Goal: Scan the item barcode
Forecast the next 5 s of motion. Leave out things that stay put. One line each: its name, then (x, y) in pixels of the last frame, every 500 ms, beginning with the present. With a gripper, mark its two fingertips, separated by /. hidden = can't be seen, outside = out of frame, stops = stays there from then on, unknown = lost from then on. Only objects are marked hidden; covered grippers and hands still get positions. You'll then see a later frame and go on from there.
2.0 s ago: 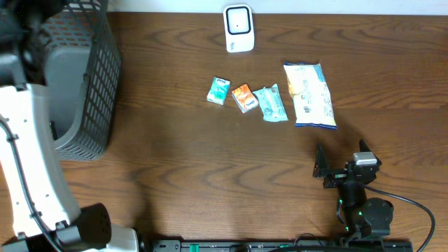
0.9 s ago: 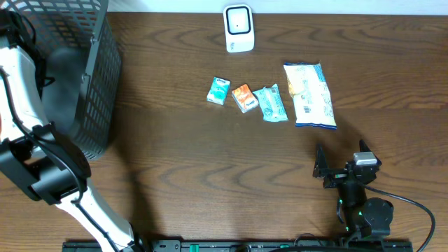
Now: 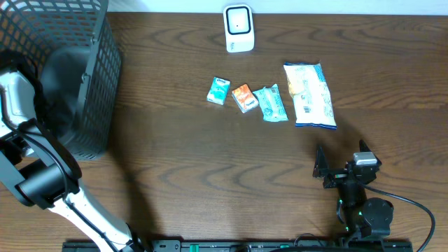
left gripper: (34, 126)/(56, 122) (34, 132)/(56, 127) (32, 133)/(55, 129) (32, 130)/(54, 126) (31, 128)/(53, 125) (31, 132)/(52, 130) (31, 133)/(50, 131) (44, 120)/(64, 118) (76, 86)/(99, 85) (109, 52)/(134, 52) (163, 72)/(185, 76)

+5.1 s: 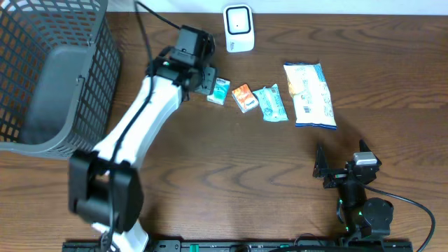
left gripper: (175, 79)/(196, 83) (178, 92)/(198, 97) (177, 94)/(198, 98) (175, 93)/(199, 98) (141, 72)/(167, 76) (89, 65)/(113, 58) (70, 69)/(90, 53) stops
right gripper: (319, 145)/(362, 140) (319, 145)/(362, 140) (319, 145)/(362, 140) (319, 145)/(362, 140) (319, 145)/(362, 140) (319, 145)/(362, 140) (323, 141)/(367, 137) (337, 152)/(392, 144) (328, 118)/(390, 92) (303, 74)/(338, 71) (297, 69)/(310, 83)

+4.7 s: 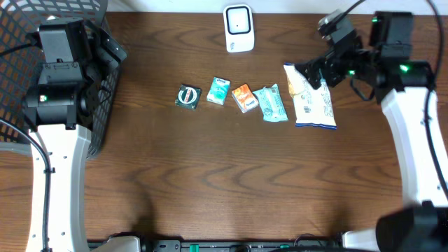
large white snack bag: (310, 95) (310, 95) (310, 95) (313, 102) (317, 106) (317, 109) stops
right gripper: (295, 67)/(313, 84) (299, 71)/(309, 83) (317, 71)/(323, 78) (311, 100)/(314, 108) (323, 112)/(326, 123) (320, 98)/(323, 107) (316, 88)/(318, 94) (307, 86)/(309, 92) (311, 78)/(314, 84) (306, 99)/(308, 106) (308, 90)/(309, 96)

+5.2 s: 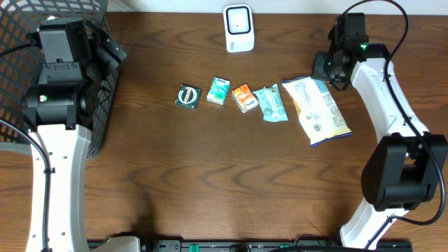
large white snack bag: (316, 111) (315, 108) (314, 106) (313, 105) (313, 105) (313, 105) (309, 105) (305, 102) (300, 97) (294, 92) (280, 72)
right gripper: (314, 74)/(316, 79) (310, 75)/(313, 80) (314, 77)/(317, 83) (320, 88)/(323, 95) (322, 92)/(323, 99) (327, 82)/(325, 87) (317, 97)/(314, 97) (309, 104)/(305, 101) (306, 99)/(302, 96) (302, 94)/(299, 92) (289, 75)/(287, 73)

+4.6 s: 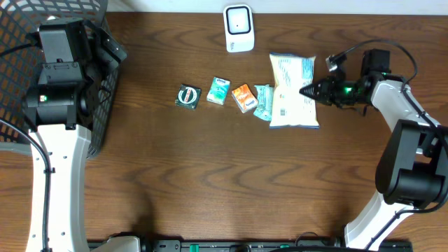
large white snack bag: (293, 91) (277, 67) (260, 43) (257, 56) (255, 69) (252, 78) (253, 79) (254, 78) (262, 83) (291, 109) (308, 115)
right gripper: (301, 93)/(299, 91) (286, 71)/(284, 68) (271, 48)/(270, 46) (267, 60)/(266, 57) (263, 71)/(262, 69) (260, 79)/(258, 77) (261, 79)/(259, 78) (262, 78)/(261, 77) (270, 78)/(268, 79) (300, 81)/(300, 88) (326, 78)/(325, 85)

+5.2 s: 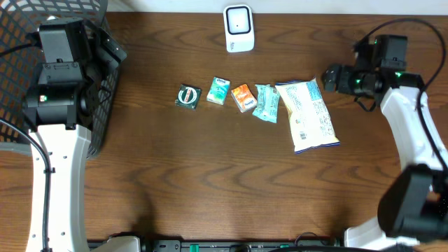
large white snack bag: (308, 115) (308, 115) (298, 111) (283, 82) (264, 79) (255, 85) (255, 85) (255, 88) (252, 75) (249, 62) (246, 55)
right gripper: (324, 79)/(325, 87) (309, 102)/(304, 97) (298, 97)/(295, 95) (283, 69)/(281, 66) (271, 57)/(269, 54) (261, 61)/(270, 72) (250, 76)/(264, 92) (249, 90)/(261, 103) (251, 81)/(258, 88) (247, 67)/(250, 70) (244, 58)/(245, 58)

